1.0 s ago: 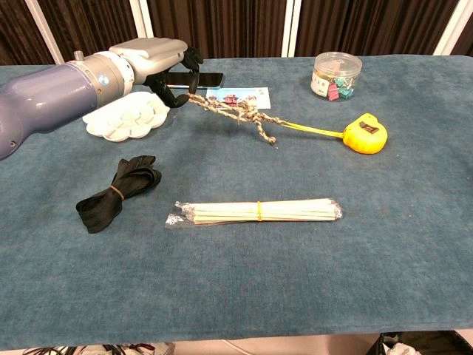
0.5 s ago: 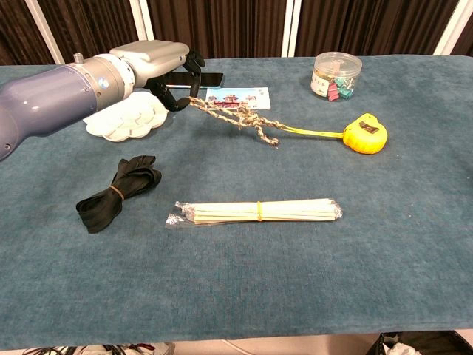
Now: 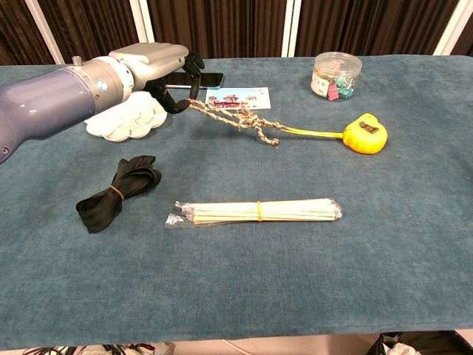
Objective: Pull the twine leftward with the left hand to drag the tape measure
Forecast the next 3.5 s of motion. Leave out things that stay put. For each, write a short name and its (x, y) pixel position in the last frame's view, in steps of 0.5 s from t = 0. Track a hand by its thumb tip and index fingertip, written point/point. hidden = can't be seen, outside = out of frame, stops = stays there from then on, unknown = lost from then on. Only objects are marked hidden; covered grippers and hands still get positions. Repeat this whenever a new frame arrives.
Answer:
yellow tape measure: (364, 135) (364, 135) (307, 135) (209, 139) (136, 143) stops
knotted twine: (239, 118) (236, 116) (174, 117) (59, 124) (4, 128) (31, 124) (40, 129) (42, 130)
left robot hand: (187, 104)/(192, 98) (181, 104)/(187, 99) (115, 104)/(122, 98) (0, 114)/(1, 108) outside (0, 98)/(9, 92) (23, 120)/(57, 59) outside

